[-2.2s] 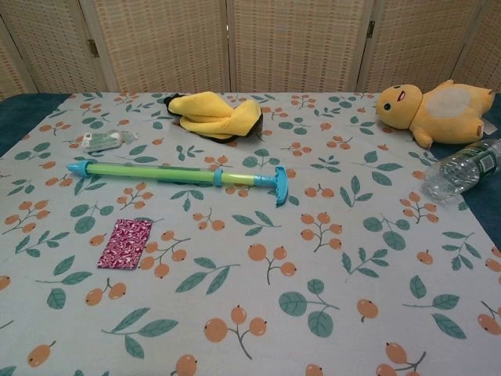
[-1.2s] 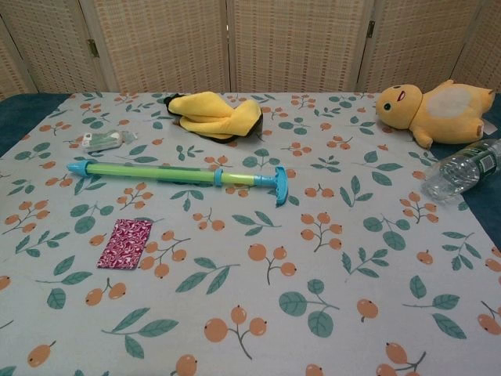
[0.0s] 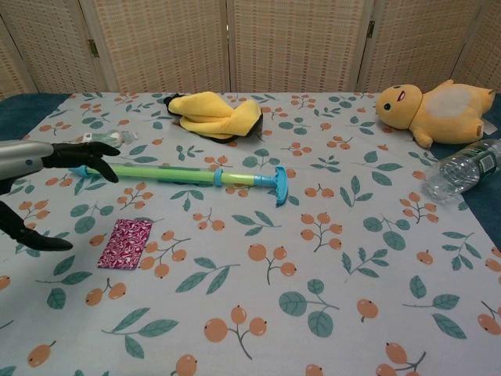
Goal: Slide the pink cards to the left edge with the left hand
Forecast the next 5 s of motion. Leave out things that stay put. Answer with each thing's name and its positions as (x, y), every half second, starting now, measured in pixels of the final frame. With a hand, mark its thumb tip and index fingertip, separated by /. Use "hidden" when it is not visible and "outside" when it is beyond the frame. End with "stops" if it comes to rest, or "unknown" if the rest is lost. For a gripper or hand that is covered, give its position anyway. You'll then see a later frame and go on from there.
pink patterned card: (125, 244) (125, 244) (125, 244) (125, 243) (112, 241) (94, 240) stops
pink patterned card: (125, 244) (125, 244) (125, 244) (125, 243) (110, 241) (78, 240) (52, 241) (52, 241) (45, 242) (33, 244) (27, 246)
pink patterned card: (125, 244) (125, 244) (125, 244) (125, 243) (109, 240) (70, 240) (35, 243) (35, 243) (28, 244) (16, 246) (5, 248)
left robot hand: (70, 246)/(117, 181) (111, 239)/(137, 214) (124, 251)/(140, 230) (130, 264)/(141, 242) (116, 265)/(127, 244) (75, 258)/(86, 239) (42, 257)/(53, 240) (58, 256)/(68, 237) (50, 256)/(58, 240) (35, 257)/(43, 244) (19, 258)/(25, 245)

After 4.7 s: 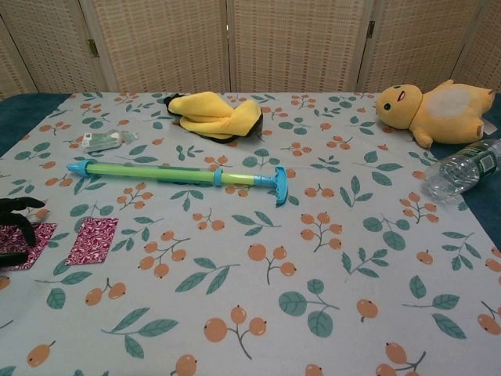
left robot hand: (26, 258)/(33, 245) (14, 258)/(20, 245) outside outside (18, 259)/(23, 246) (0, 260)/(3, 245) (4, 259)/(9, 230) (26, 262)/(55, 214) (62, 263)/(92, 210) (86, 265)/(109, 214) (87, 270)/(109, 219)

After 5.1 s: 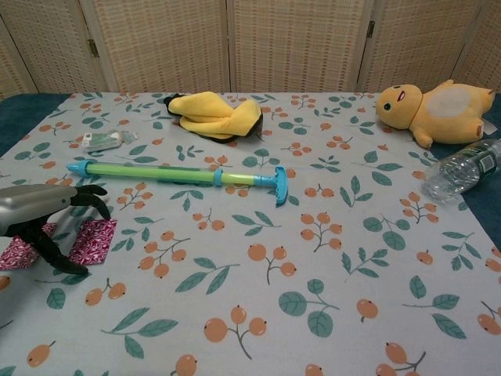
pink patterned card: (92, 242) (90, 242) (53, 230) (1, 226) hidden hidden hidden hidden hidden hidden hidden
left robot hand: (86, 271)/(109, 219) (84, 266)/(100, 219) (67, 255)/(81, 208) outside outside outside outside outside (0, 268)/(34, 208) (2, 274)/(40, 216) (7, 273)/(41, 219)

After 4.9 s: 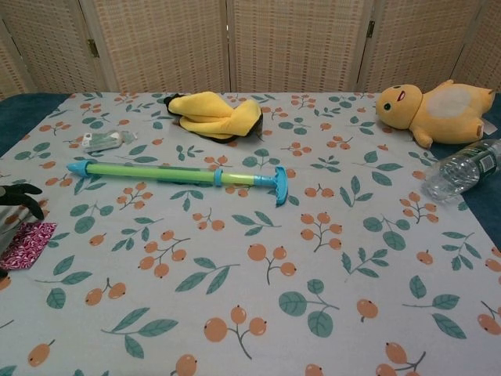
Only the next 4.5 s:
pink patterned card: (27, 246) (28, 245) (6, 228) hidden hidden hidden hidden hidden hidden hidden

